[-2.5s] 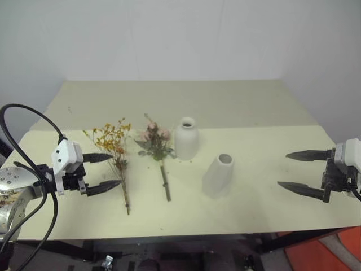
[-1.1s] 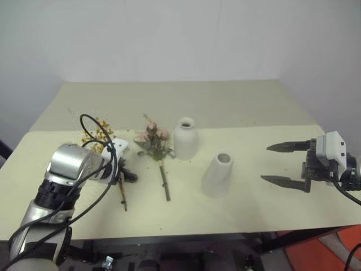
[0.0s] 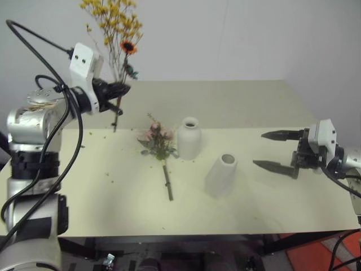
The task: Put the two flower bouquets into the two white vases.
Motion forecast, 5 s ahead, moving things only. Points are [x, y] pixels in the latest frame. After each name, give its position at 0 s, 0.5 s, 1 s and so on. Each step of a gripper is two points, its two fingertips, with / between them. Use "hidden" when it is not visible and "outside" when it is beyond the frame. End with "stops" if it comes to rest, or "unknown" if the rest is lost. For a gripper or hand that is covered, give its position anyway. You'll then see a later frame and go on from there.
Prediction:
yellow bouquet with sunflower: [117, 48] [163, 28] [183, 38] [194, 50] [195, 63] [193, 84] [192, 97] stops
pink rose bouquet: [157, 150] [157, 150] [157, 150] [157, 150] [157, 150] [157, 150] [157, 150] [157, 150] [157, 150] [154, 147] [125, 116]
left gripper: [127, 86]/[130, 88] [177, 61]/[179, 63] [196, 69]/[199, 71] [206, 79]/[209, 81] [204, 95]/[206, 97] [185, 105]/[194, 115] [165, 118]/[178, 132] [159, 141]/[174, 150] [153, 164]/[170, 168] [152, 156]/[156, 159] [121, 123]/[124, 125]
right gripper: [261, 135]/[252, 161] [259, 127]/[248, 149] [259, 128]/[246, 150] [261, 129]/[248, 151] [260, 131]/[247, 153] [259, 129]/[247, 151] [257, 126]/[245, 149] [254, 123]/[246, 148] [250, 119]/[248, 147] [253, 123]/[250, 150] [258, 125]/[257, 152]

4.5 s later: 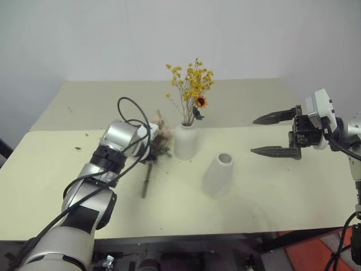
pink rose bouquet: [154, 147] [125, 116] [147, 83] [171, 58] [204, 53] [237, 48] [258, 46] [261, 45] [263, 44] [268, 49] [270, 56]
left gripper: [152, 156]/[156, 159] [121, 123]/[124, 125] [142, 112]/[145, 115] [166, 104]/[169, 106] [197, 100]/[200, 102] [228, 96]/[232, 98] [247, 94]/[251, 97] [249, 95]/[252, 98] [250, 95]/[253, 98] [255, 97]/[259, 101] [256, 102]/[259, 105]
right gripper: [253, 123]/[250, 150] [258, 125]/[257, 152] [272, 134]/[271, 159] [280, 141]/[279, 166] [279, 143]/[277, 167] [277, 144]/[275, 169] [278, 144]/[275, 170] stops

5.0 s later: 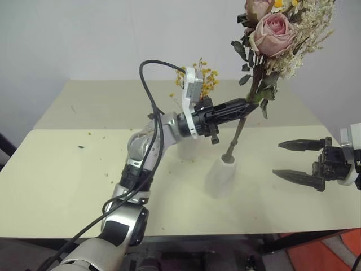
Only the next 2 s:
pink rose bouquet: [270, 56] [265, 75] [258, 95] [244, 106] [230, 116]
left gripper: [256, 102]/[259, 105] [247, 119]/[250, 122] [241, 129]/[246, 138] [187, 139]/[194, 150] [132, 149]/[143, 163]

